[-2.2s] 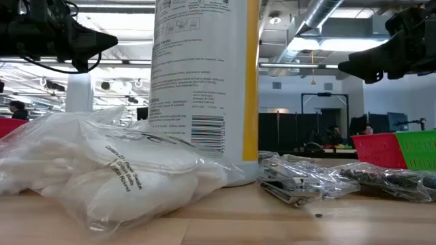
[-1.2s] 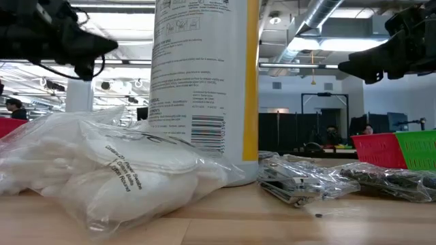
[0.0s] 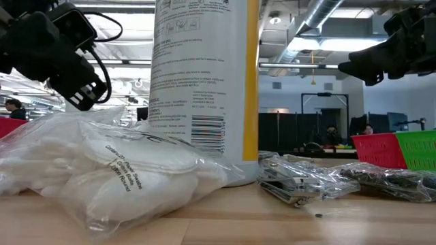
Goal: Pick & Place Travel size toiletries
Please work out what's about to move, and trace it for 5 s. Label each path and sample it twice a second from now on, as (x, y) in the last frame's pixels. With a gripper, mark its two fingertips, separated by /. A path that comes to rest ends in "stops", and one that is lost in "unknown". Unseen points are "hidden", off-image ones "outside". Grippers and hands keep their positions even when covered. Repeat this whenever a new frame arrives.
clear bag of cotton toiletries: (60, 151) (60, 151) (60, 151) (60, 151) (60, 151) (60, 151) (60, 151) (60, 151) (59, 152) (44, 147) (45, 150)
robot's left gripper: (100, 79)/(85, 64) (107, 88)/(89, 70) (100, 108)/(75, 85) (94, 125)/(71, 103) (83, 145)/(59, 124) (85, 141)/(63, 118) (86, 139)/(65, 116) (86, 138)/(64, 115) (84, 153)/(61, 131) (67, 148)/(48, 131) (58, 139)/(58, 139)

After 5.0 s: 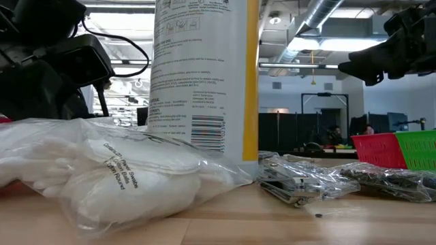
clear bag of cotton toiletries: (45, 150) (63, 101) (107, 29) (117, 2) hidden (255, 7) (259, 14) (263, 14) (263, 13) (263, 12) (275, 23)
robot's left gripper: (58, 139)/(58, 139) (78, 54)/(78, 54) outside outside outside outside outside outside outside outside (246, 3)/(246, 2)
robot's right gripper: (346, 58)/(336, 68) (346, 58)/(336, 68) (345, 56)/(337, 69) (343, 49)/(335, 63) (343, 43)/(335, 58) (338, 35)/(331, 50) (329, 21)/(321, 37) (299, 16)/(295, 30) (274, 7)/(271, 22) (269, 13)/(269, 16) (270, 16)/(270, 17)

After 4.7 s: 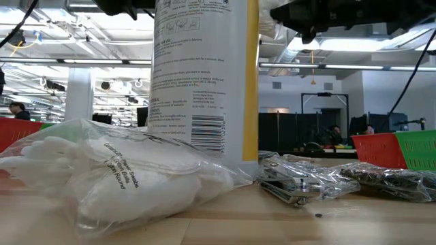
clear bag of cotton toiletries: (263, 12) (284, 30) (304, 49) (340, 70) (385, 93) (414, 108) (425, 108) (431, 109) (431, 111) (431, 112) (428, 122)
robot's left gripper: outside (244, 4)/(245, 2) (243, 9)/(243, 7) stops
robot's right gripper: (269, 16)/(269, 18) (276, 17)/(276, 17) (305, 45)/(305, 45) (346, 67)/(346, 67) (399, 89)/(399, 89) (430, 94)/(430, 94) outside outside outside outside outside

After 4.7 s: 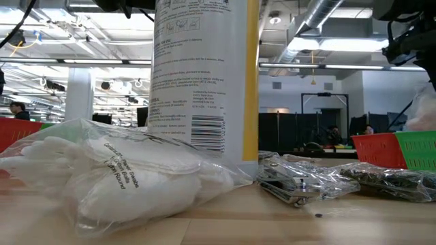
clear bag of cotton toiletries: (431, 112) (427, 129) (424, 142) stops
plastic-wrapped metal nail clipper: (302, 162) (302, 162) (302, 162) (302, 162) (302, 162) (302, 162) (302, 162) (302, 162) (302, 162) (300, 150) (294, 122)
robot's left gripper: (243, 9)/(243, 7) (243, 9)/(243, 7) (243, 9)/(243, 7) (242, 15)/(243, 14) (240, 27)/(241, 25) stops
robot's right gripper: outside outside (409, 85)/(413, 92) (361, 89)/(360, 96) (324, 120)/(323, 121) (305, 140)/(303, 139) (301, 156)/(298, 154) (295, 156)/(291, 153) (299, 165)/(295, 162) (297, 163)/(296, 162) (284, 123)/(284, 123)

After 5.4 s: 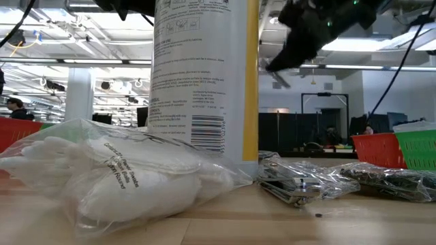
plastic-wrapped metal nail clipper: (275, 73) (263, 49) hidden hidden hidden hidden hidden hidden hidden (132, 50) (102, 62)
robot's left gripper: (240, 27)/(240, 26) (239, 29)/(241, 23) (239, 25)/(244, 15) (242, 9)/outside (247, 12)/outside (248, 11)/(250, 3) (248, 10)/(249, 8) (240, 25)/(240, 23) (195, 46)/(196, 44) (144, 72)/(144, 71) (98, 88)/(99, 87)
robot's right gripper: (265, 68)/(264, 69) (255, 39)/(254, 41) (247, 4)/(247, 7) outside outside outside outside outside outside outside outside/(224, 1)

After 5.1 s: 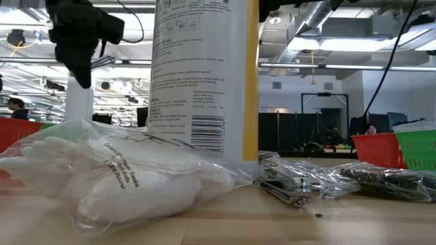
plastic-wrapped metal nail clipper: (94, 65) (59, 92) (38, 105) (35, 108) (35, 109) hidden hidden hidden hidden hidden hidden
robot's left gripper: (90, 89)/(91, 88) (46, 118)/(46, 118) (28, 130)/(29, 130) (30, 130)/(31, 131) (37, 131)/(38, 131) (50, 131)/(51, 131) (84, 107)/(86, 105) (97, 98)/(99, 95) (99, 97)/(101, 94) stops
robot's right gripper: outside/(224, 1) outside/(224, 1) outside/(224, 1) outside/(224, 1) (227, 16)/(228, 25) (242, 72)/(246, 78) (250, 113)/(257, 118) (255, 134)/(263, 137) (262, 136)/(272, 140) (259, 149)/(270, 152) (259, 152)/(270, 156)

